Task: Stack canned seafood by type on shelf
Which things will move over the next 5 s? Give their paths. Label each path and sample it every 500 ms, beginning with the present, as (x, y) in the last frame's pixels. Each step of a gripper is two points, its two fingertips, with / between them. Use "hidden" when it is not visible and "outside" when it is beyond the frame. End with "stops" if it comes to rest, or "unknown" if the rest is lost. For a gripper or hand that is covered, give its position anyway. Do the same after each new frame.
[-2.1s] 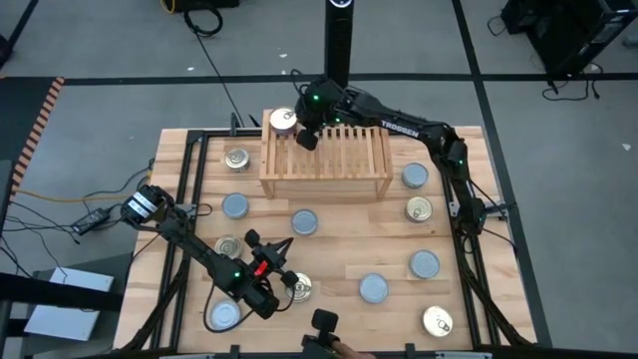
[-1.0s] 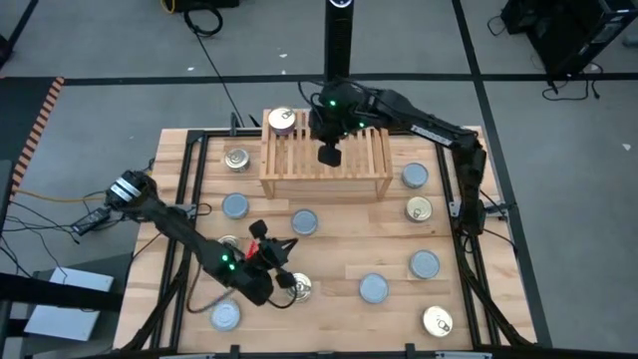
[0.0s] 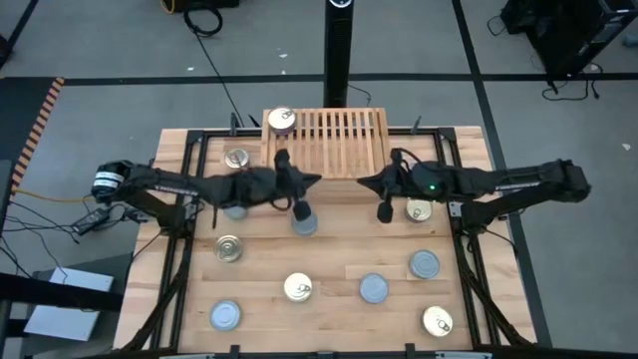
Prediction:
robot's left gripper: (321, 175)/(321, 176) (314, 138)/(314, 139) (289, 119)/(289, 120) (283, 120)/(284, 121) (280, 117)/(280, 117) (280, 116)/(280, 117) (277, 114)/(278, 115) (277, 112)/(278, 113) (288, 112)/(289, 113) (308, 159)/(308, 160) (309, 202)/(309, 203)
robot's right gripper: (357, 181)/(357, 181) (352, 189)/(352, 188) (348, 192)/(348, 192) (345, 184)/(345, 184) (344, 179)/(344, 179) (344, 180)/(345, 180) (344, 180)/(345, 180) (344, 180)/(345, 180) (344, 182)/(344, 181) (344, 185)/(344, 184) (339, 196)/(340, 194)

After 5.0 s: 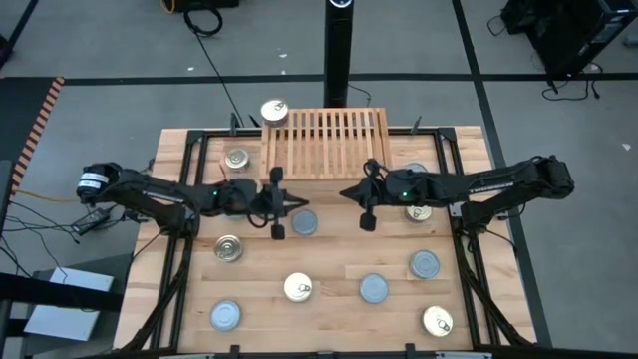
robot's left gripper: (309, 202)/(309, 203) (306, 219)/(306, 220) (298, 243)/(298, 244) (293, 254)/(292, 255) (297, 255)/(297, 256) (299, 246)/(298, 247) (299, 243)/(299, 245) (304, 241)/(304, 242) (305, 247)/(305, 248) (305, 245)/(305, 246) (302, 229)/(303, 230)
robot's right gripper: (339, 196)/(340, 194) (338, 216)/(338, 216) (339, 237)/(339, 236) (338, 239)/(338, 238) (337, 239)/(337, 238) (337, 239)/(337, 238) (337, 239)/(337, 238) (339, 239)/(339, 238) (344, 233)/(344, 233) stops

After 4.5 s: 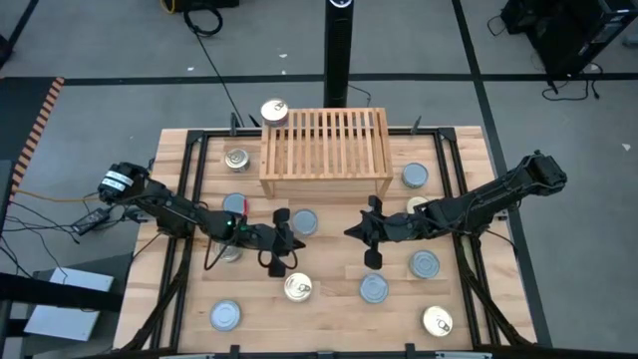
blue-gray can: (304, 222) (304, 222) (304, 222) (304, 222) (306, 221) (309, 219) (315, 227) (321, 236) (327, 240) (332, 242) (333, 243)
robot's left gripper: (305, 245)/(305, 246) (302, 229)/(303, 230) (299, 221)/(299, 222) (299, 228)/(299, 236) (303, 229)/(302, 238) (306, 231)/(306, 233) (311, 240)/(311, 240) (318, 245)/(318, 245) (324, 247)/(324, 247) (328, 248)/(328, 248) (329, 249)/(329, 249)
robot's right gripper: (345, 233)/(345, 233) (344, 231)/(344, 231) (344, 230)/(344, 229) (344, 230)/(344, 229) (344, 230)/(344, 229) (344, 230)/(344, 229) (344, 230)/(344, 228) (344, 230)/(344, 229) (345, 237)/(345, 232) (341, 258)/(344, 243) (334, 258)/(336, 242)

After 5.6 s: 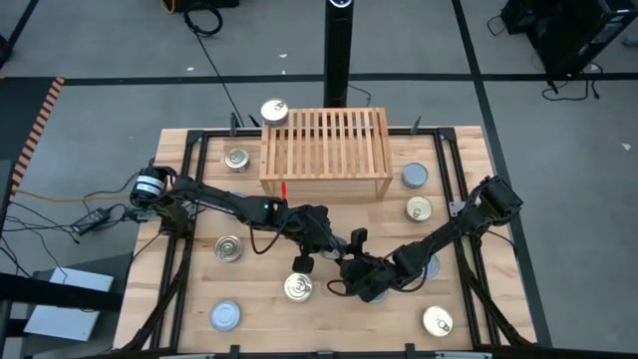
blue-gray can: (334, 247) (335, 249) (334, 250) (333, 246) (338, 220) (358, 153) (367, 124) hidden hidden hidden (374, 114)
robot's left gripper: (332, 251)/(332, 251) (332, 252)/(330, 257) (331, 263)/(329, 268) (307, 257)/(305, 263) (298, 261)/(296, 266) stops
robot's right gripper: (333, 256)/(334, 246) (334, 257)/(335, 247) (335, 259)/(336, 250) (334, 255)/(335, 245) (337, 232)/(338, 221) (356, 159)/(358, 149) (367, 121)/(369, 111) (373, 120)/(374, 110) (371, 123)/(373, 111) (370, 129)/(374, 112) (366, 136)/(368, 123)

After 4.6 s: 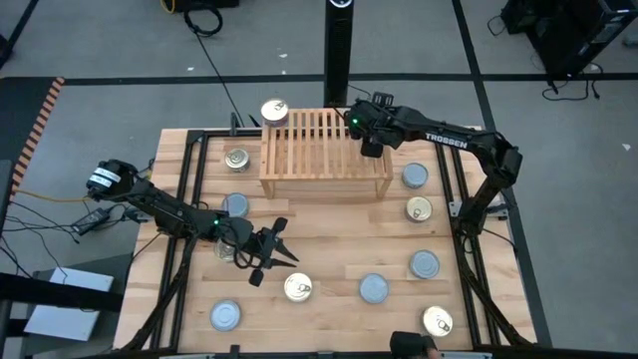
gold pull-tab can: (437, 321) (437, 321) (437, 321) (437, 321) (437, 321) (437, 321) (437, 321) (435, 321) (427, 320) (416, 315) hidden
robot's right gripper: (369, 130)/(373, 113) (364, 139)/(366, 129) (358, 183)/(358, 181) (359, 233)/(359, 232) (394, 280)/(394, 278) (418, 297)/(419, 293) (427, 305)/(428, 298) (430, 313)/(430, 307) (430, 311)/(430, 308) (415, 301)/(415, 300) (415, 291)/(415, 291)

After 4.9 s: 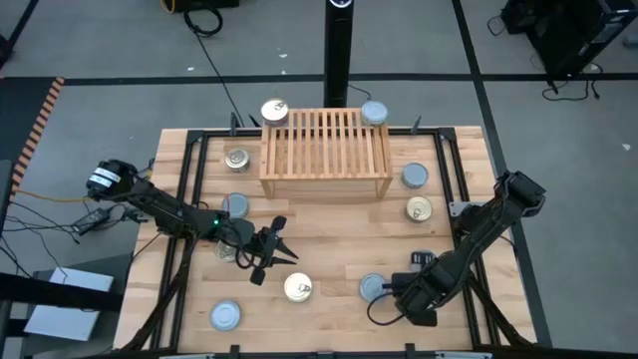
gold pull-tab can: hidden hidden hidden hidden hidden hidden hidden (362, 250) (354, 250) (347, 250) (341, 250)
robot's left gripper: (298, 259)/(296, 264) (298, 258)/(297, 263) (298, 255)/(297, 261) (298, 256)/(296, 261) (298, 254)/(297, 259) (298, 254)/(297, 259) (298, 252)/(297, 258) (299, 252)/(297, 257) (305, 250)/(305, 251) stops
robot's right gripper: (416, 293)/(416, 293) (407, 274)/(407, 274) (400, 267)/(400, 264) (400, 271)/(400, 271) (372, 254)/(372, 254) (350, 239)/(350, 238) (349, 238)/(349, 238) (365, 245)/(365, 244) (351, 248)/(351, 248) (339, 250)/(339, 248) (354, 253)/(354, 252)

